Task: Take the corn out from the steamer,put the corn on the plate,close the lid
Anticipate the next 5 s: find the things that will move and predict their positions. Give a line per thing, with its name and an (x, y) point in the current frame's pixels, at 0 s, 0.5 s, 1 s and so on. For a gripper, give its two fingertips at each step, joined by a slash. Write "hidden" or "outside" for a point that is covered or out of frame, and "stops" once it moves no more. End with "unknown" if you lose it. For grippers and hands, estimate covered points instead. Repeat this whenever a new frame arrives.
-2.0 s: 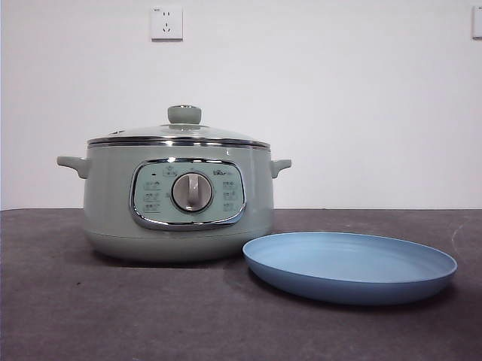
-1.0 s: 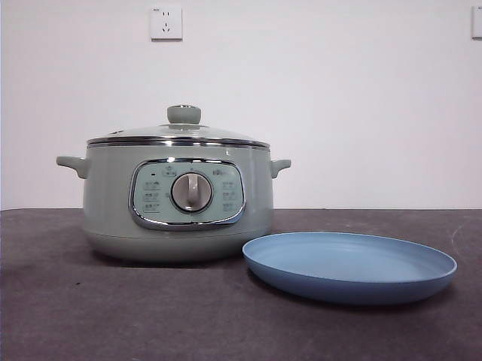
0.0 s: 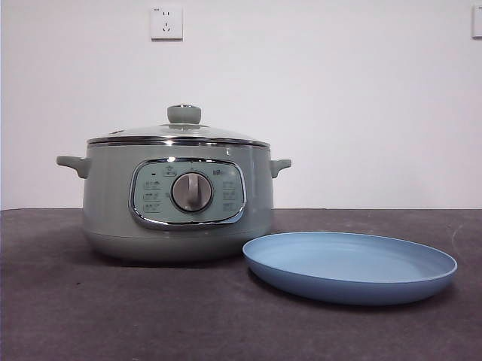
glass lid with knob: (178, 131) (178, 131) (178, 131) (178, 131) (178, 131) (178, 131) (178, 131) (178, 131) (178, 131) (178, 131) (173, 114)
left gripper: outside outside outside outside (119, 41)/(165, 13) (161, 99)/(207, 87) (165, 121)/(210, 117) (168, 123)/(202, 122) (169, 123)/(202, 123) (169, 123)/(202, 123) (162, 100)/(196, 99)

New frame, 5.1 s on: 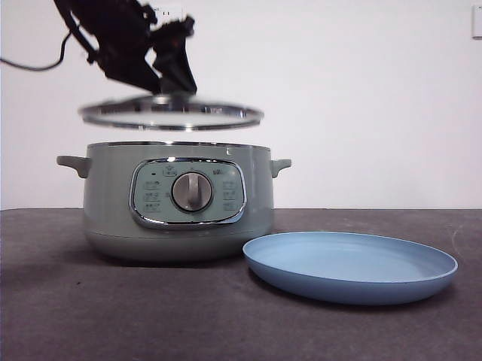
glass lid with knob: (172, 109) (132, 32) hidden hidden hidden hidden hidden hidden hidden hidden hidden
yellow corn cob: hidden hidden hidden hidden hidden hidden hidden hidden hidden (207, 52) (329, 9)
right gripper: outside outside outside outside (292, 5)/(345, 28) (201, 42)/(261, 81) (165, 114)/(227, 135) (157, 188)/(220, 196) (169, 207)/(205, 207) (183, 59)/(215, 50) outside

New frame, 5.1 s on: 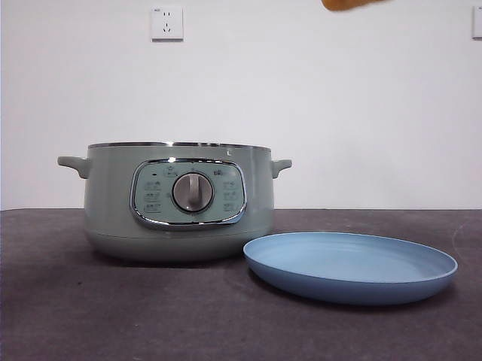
glass lid with knob: hidden hidden hidden hidden (129, 2) (160, 61) (180, 106) (188, 127) (186, 128) (182, 129) (181, 129)
yellow corn cob: (354, 0) (378, 180) (362, 255) stops
left gripper: outside outside outside outside outside (160, 65)/(197, 65) (169, 92)/(203, 92) (178, 120)/(209, 118) (176, 121)/(207, 119) (171, 122)/(203, 120) (171, 122)/(203, 120)
right gripper: outside (340, 187)/(374, 176) (321, 257)/(362, 251) (317, 194)/(379, 206) (382, 39)/(446, 60) outside outside outside outside outside outside

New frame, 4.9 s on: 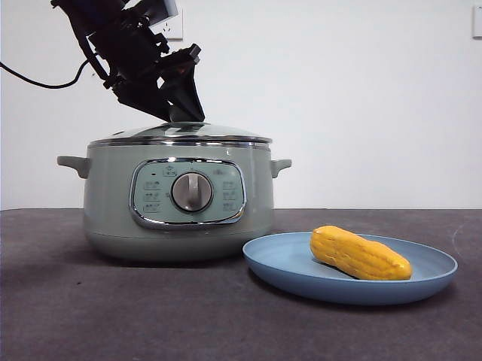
left gripper: (171, 122)/(203, 120) (169, 122)/(202, 120) (166, 123)/(200, 123) (163, 122)/(200, 121) (153, 92)/(198, 83) (143, 22)/(192, 0) outside outside outside outside outside

